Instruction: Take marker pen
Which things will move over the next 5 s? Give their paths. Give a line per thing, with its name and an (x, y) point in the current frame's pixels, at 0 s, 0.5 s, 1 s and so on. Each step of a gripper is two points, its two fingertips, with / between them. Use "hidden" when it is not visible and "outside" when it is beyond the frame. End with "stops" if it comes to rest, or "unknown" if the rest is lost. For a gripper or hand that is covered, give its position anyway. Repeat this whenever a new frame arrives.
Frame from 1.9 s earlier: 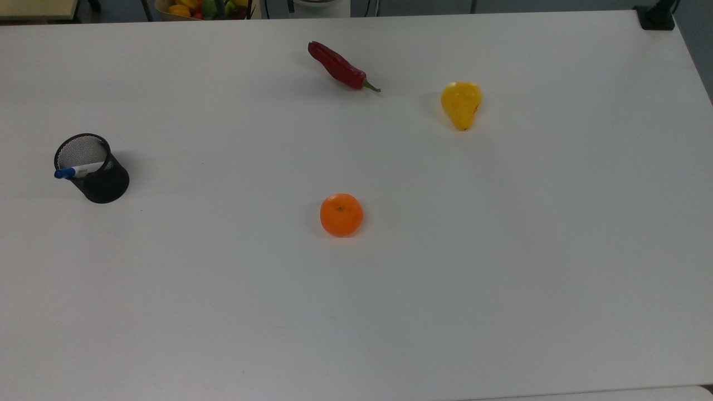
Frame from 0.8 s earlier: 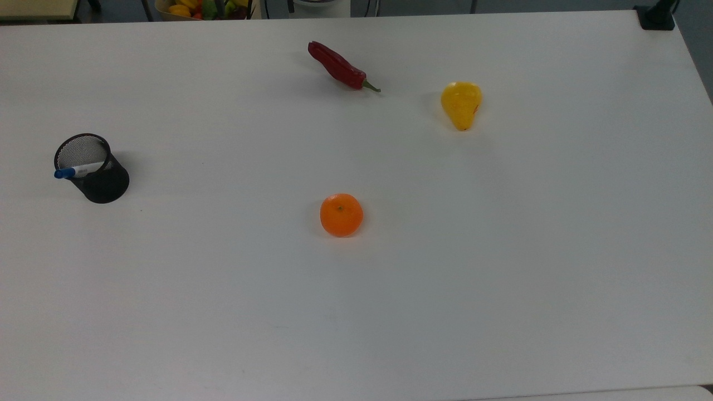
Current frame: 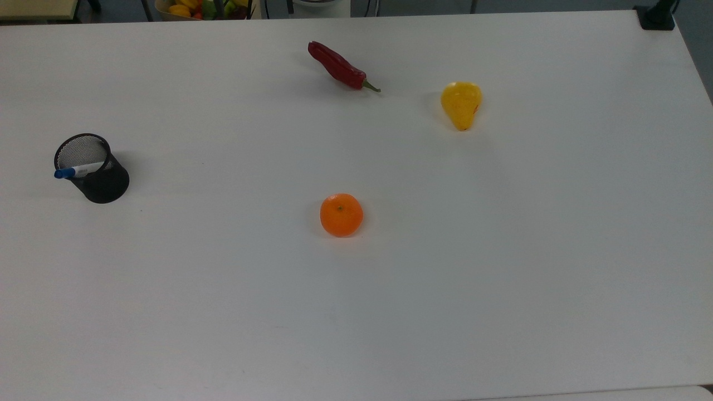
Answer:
gripper: (224, 16)/(287, 13) (186, 23)/(253, 24) (112, 51)/(179, 60) (61, 79)/(122, 96) (48, 121)/(98, 138) (41, 145)/(86, 163) (40, 155)/(69, 167) (38, 162)/(67, 175) (40, 164)/(68, 177) (47, 172)/(67, 181) (53, 176)/(62, 180)

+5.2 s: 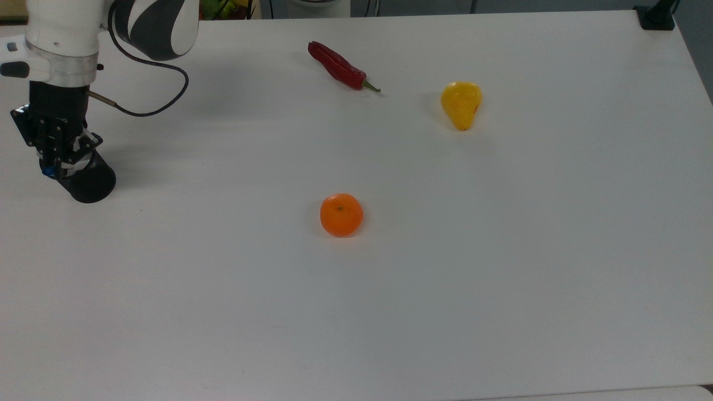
white marker with blue cap: (71, 166) (49, 144) (58, 106) (138, 84) (239, 88) (309, 99) (327, 116) (327, 127) (330, 130) (349, 140) (367, 140)
gripper: (50, 175)/(59, 179) (25, 147)/(35, 152) (19, 106)/(30, 110) (108, 87)/(120, 90) (225, 99)/(236, 100) (312, 123)/(322, 123) (327, 147)/(336, 147) (325, 158)/(334, 159) (328, 159)/(337, 159) (319, 163)/(353, 163) (306, 146)/(356, 148)

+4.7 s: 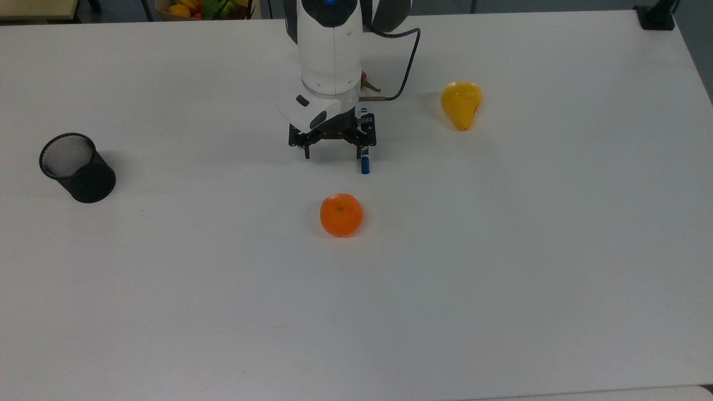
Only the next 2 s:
gripper: (312, 160)/(359, 160) (297, 121)/(349, 124) (266, 50)/(323, 61) outside (233, 7)/(298, 7)

